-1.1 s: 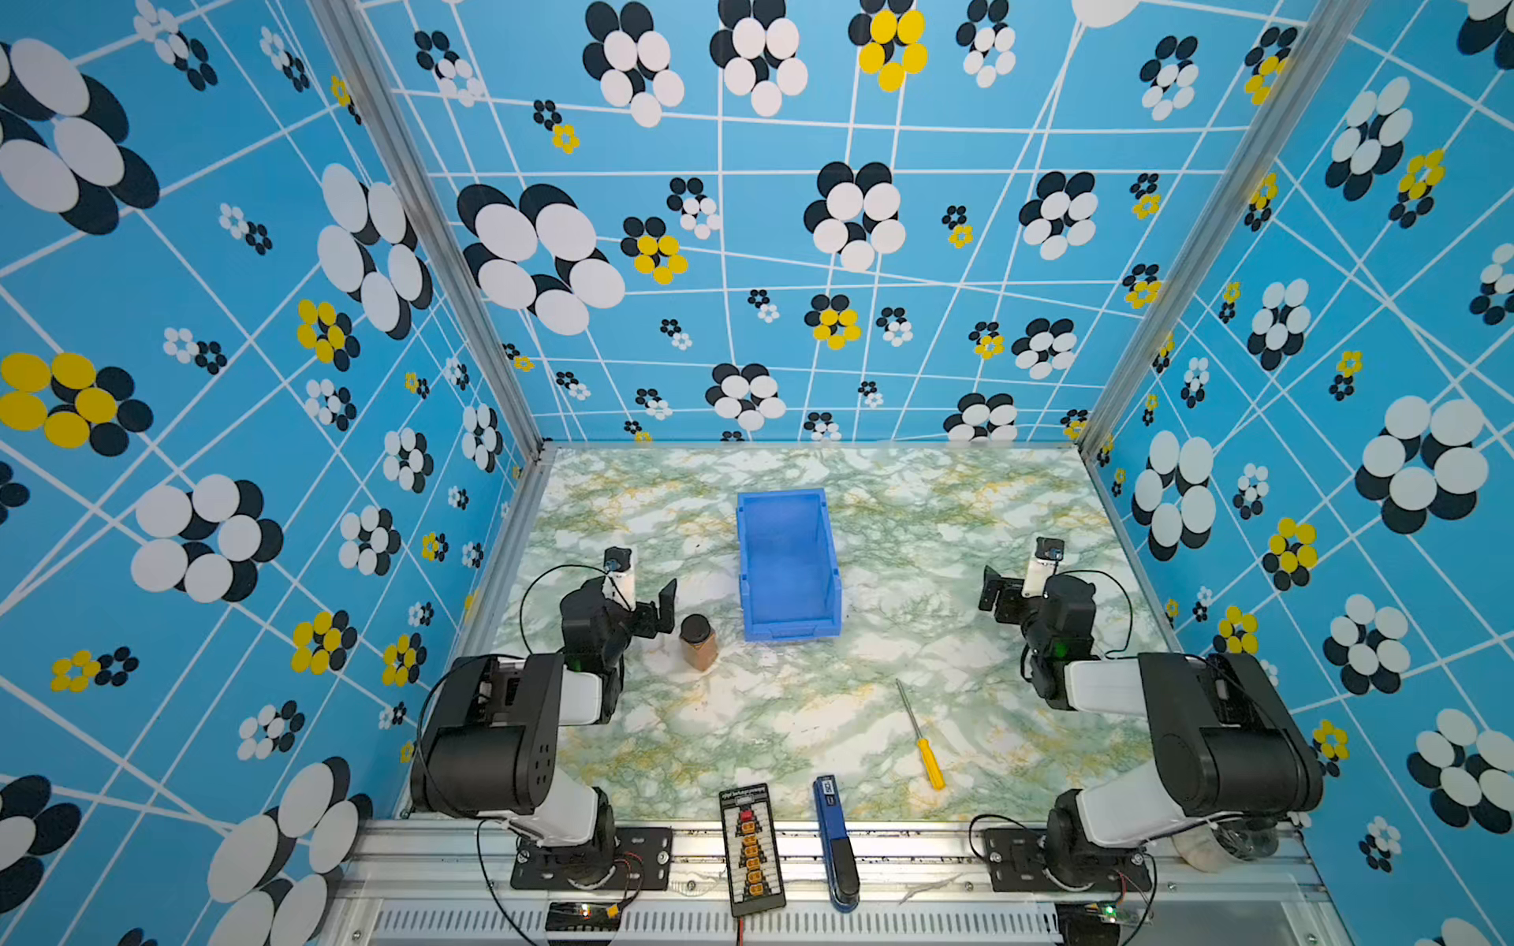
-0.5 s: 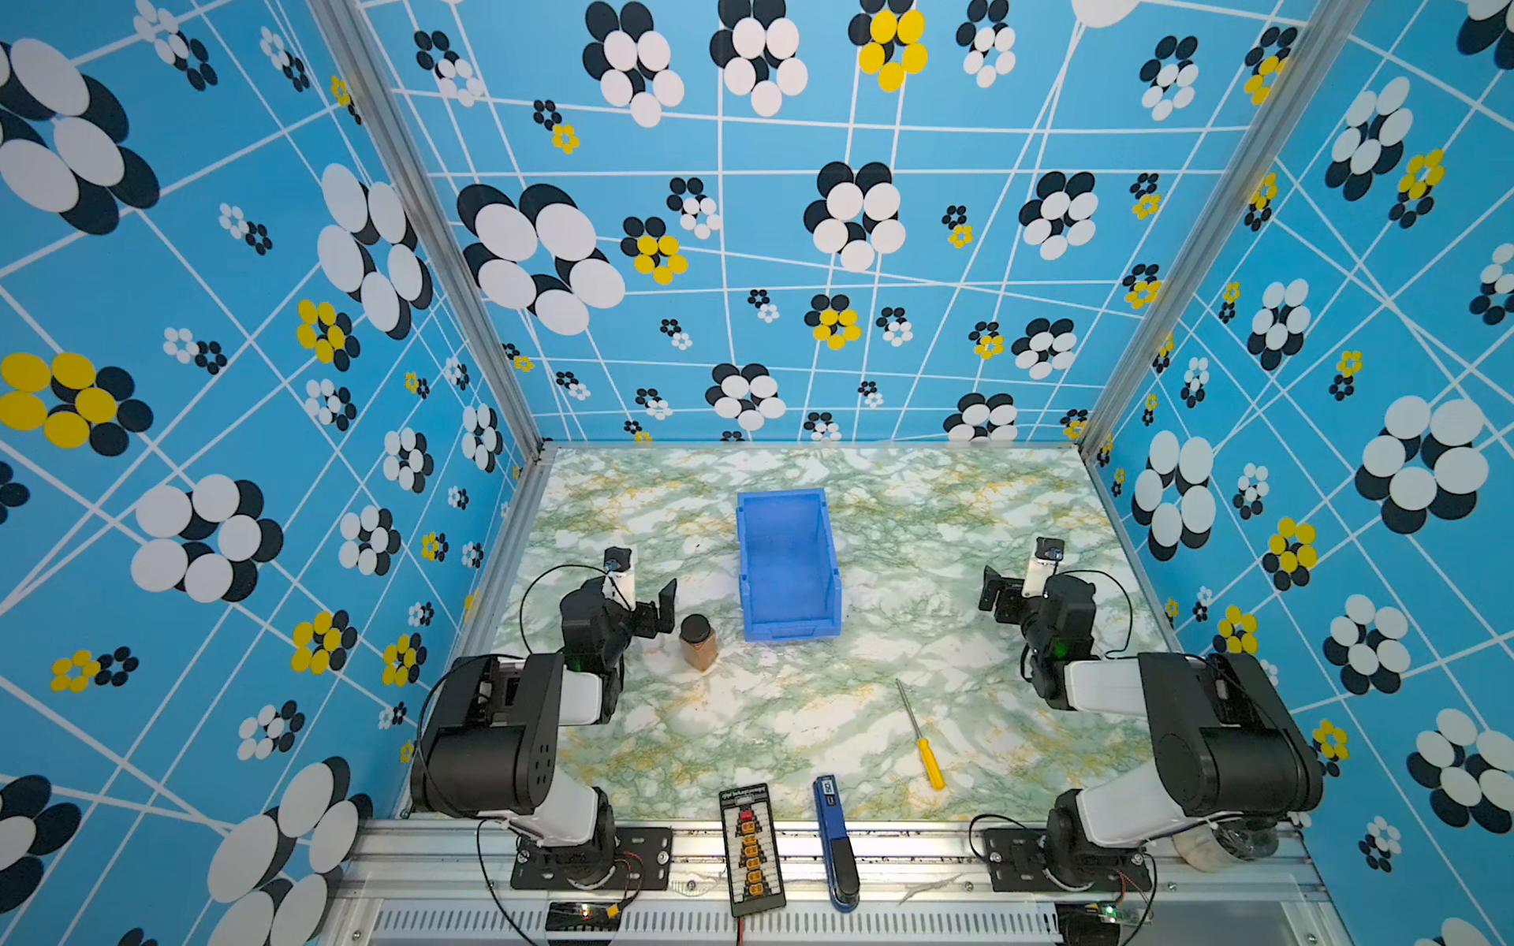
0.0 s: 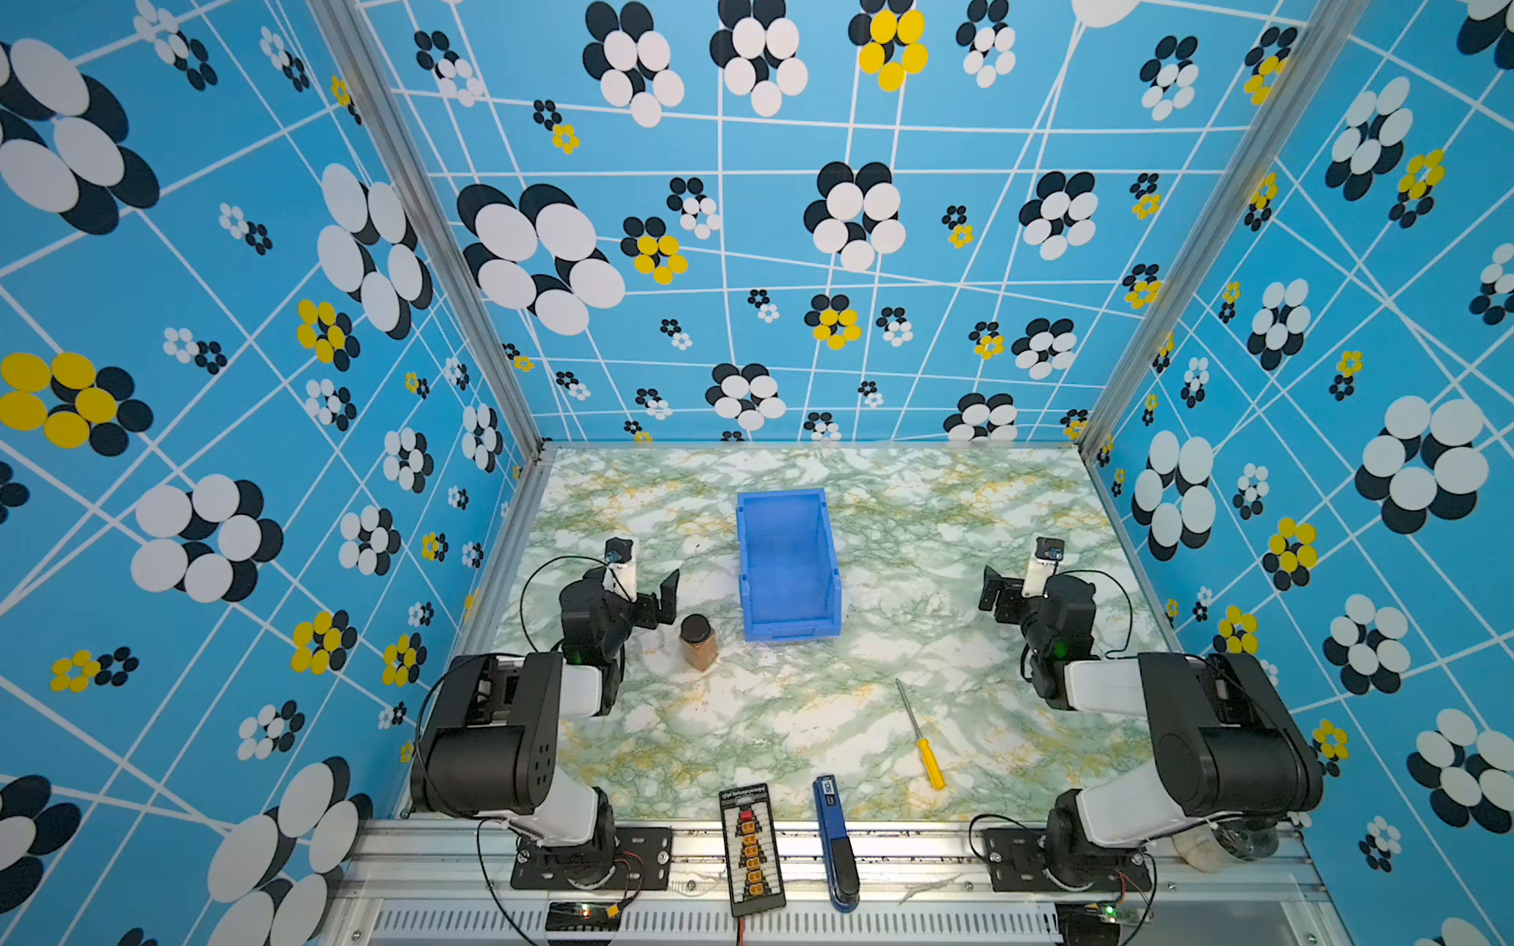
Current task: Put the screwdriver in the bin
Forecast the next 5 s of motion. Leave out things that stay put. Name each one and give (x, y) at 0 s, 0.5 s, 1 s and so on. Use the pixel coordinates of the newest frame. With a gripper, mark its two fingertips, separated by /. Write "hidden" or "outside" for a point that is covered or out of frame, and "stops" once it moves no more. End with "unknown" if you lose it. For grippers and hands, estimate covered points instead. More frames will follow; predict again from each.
left gripper: (679, 570)/(674, 615) (676, 561)/(671, 607) (673, 552)/(669, 599) (670, 542)/(665, 588) (667, 531)/(661, 574) (666, 524)/(658, 564) (670, 527)/(660, 568) stops
right gripper: (987, 568)/(979, 608) (997, 554)/(987, 593) (1008, 540)/(994, 579) (997, 566)/(985, 604) (952, 650)/(950, 690) (915, 719)/(922, 761) (911, 730)/(918, 770) (912, 737)/(921, 772) (915, 744)/(923, 767) (883, 686)/(891, 708) (819, 622)/(829, 643)

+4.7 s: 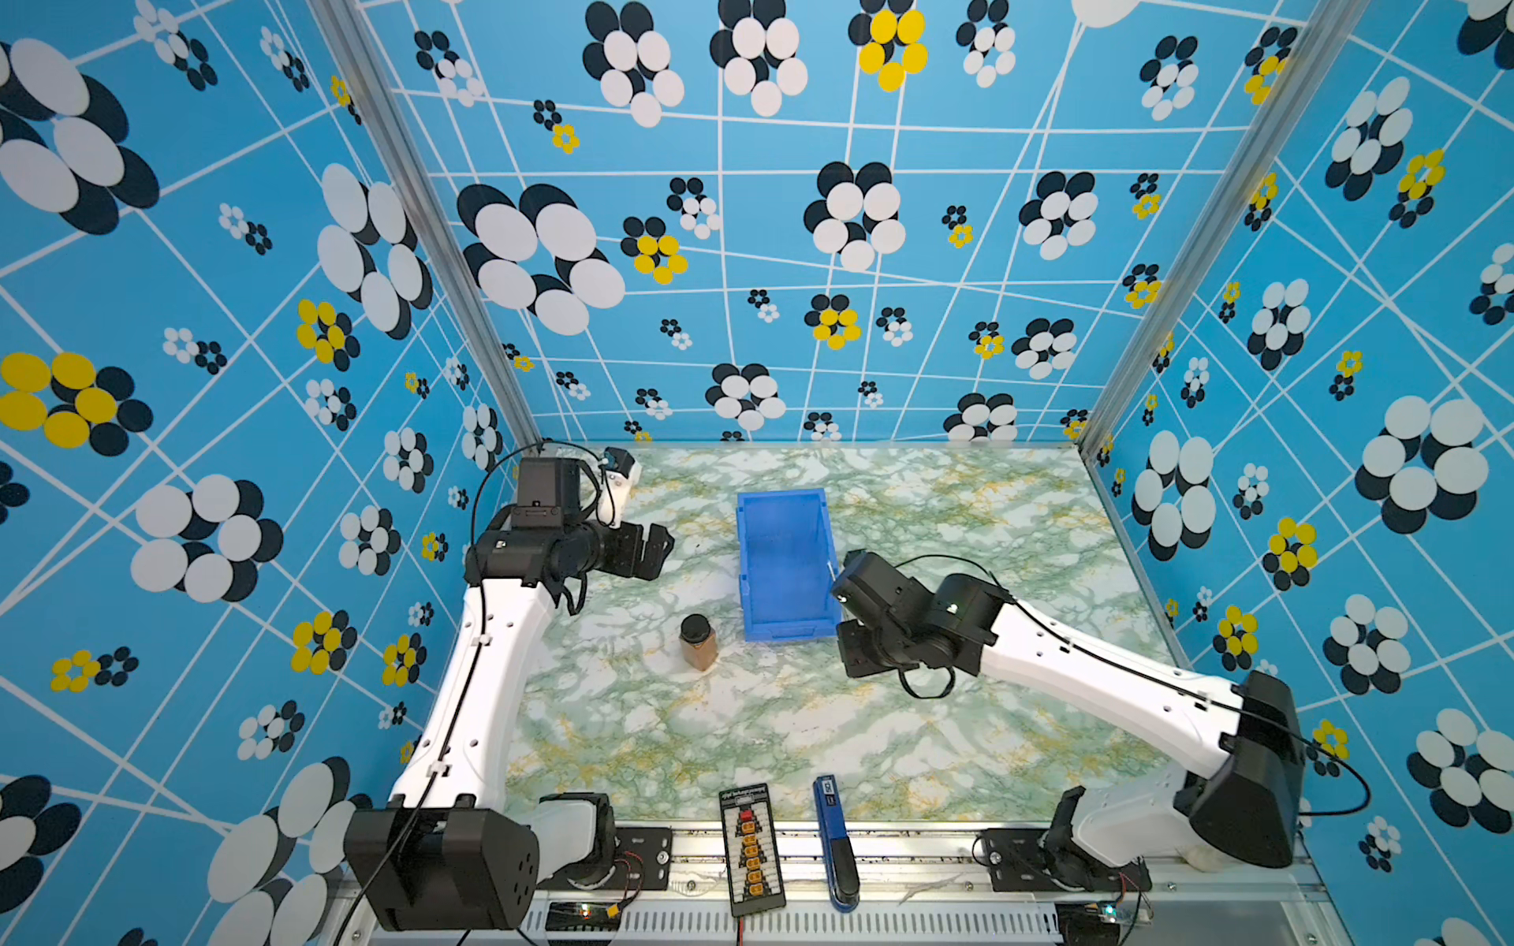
left gripper: (672, 534)/(658, 575) (669, 538)/(653, 581) (669, 539)/(651, 584) (671, 541)/(652, 584) (672, 542)/(654, 584) (674, 542)/(655, 584) (670, 529)/(655, 572) (626, 542)/(629, 583) (619, 558)/(629, 600) (638, 563)/(645, 608) (651, 564)/(656, 609)
right gripper: (842, 643)/(852, 667) (799, 603)/(808, 622) (776, 575)/(785, 591) (773, 580)/(784, 597) (770, 583)/(784, 601) (766, 578)/(785, 603) (777, 524)/(792, 560) (876, 514)/(878, 555) (946, 539)/(944, 579) (978, 572)/(975, 610) (983, 567)/(978, 607)

